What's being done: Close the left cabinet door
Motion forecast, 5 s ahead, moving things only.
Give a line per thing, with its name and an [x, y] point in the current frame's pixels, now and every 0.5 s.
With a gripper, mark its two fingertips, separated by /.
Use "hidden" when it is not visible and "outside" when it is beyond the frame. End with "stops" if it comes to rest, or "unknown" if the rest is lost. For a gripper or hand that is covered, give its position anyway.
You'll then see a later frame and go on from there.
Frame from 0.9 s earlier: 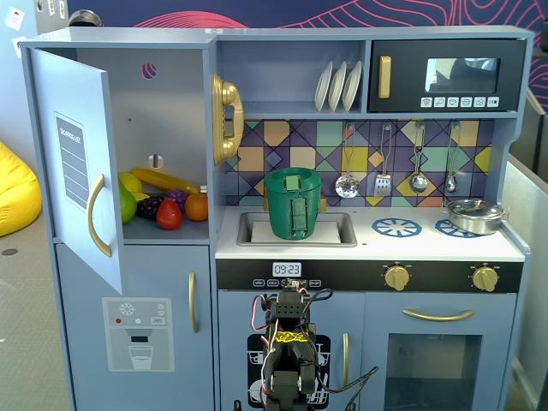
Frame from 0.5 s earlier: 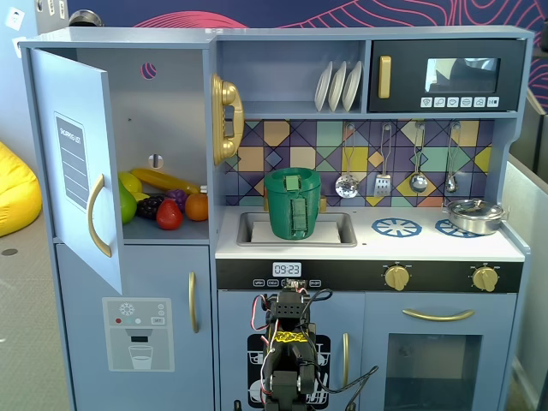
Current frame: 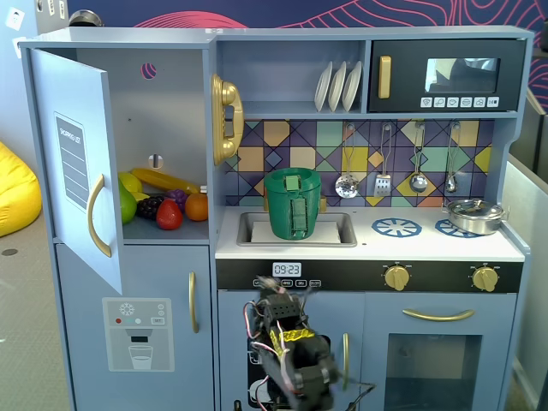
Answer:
blue cabinet door with shopping list: [79, 162] [79, 162] [79, 162] [79, 162] [84, 161] [103, 155] [115, 150] [121, 146] [123, 143] stops
black robot gripper: [260, 305]/[267, 301] [136, 328]/[139, 320] [67, 322]/[69, 311] [37, 304]/[39, 293] [48, 290]/[54, 279] [83, 271]/[91, 262] [113, 240]/[125, 234] [139, 234]/[150, 229] [159, 256]/[170, 252] [204, 276]/[213, 274] [264, 295]/[271, 295]

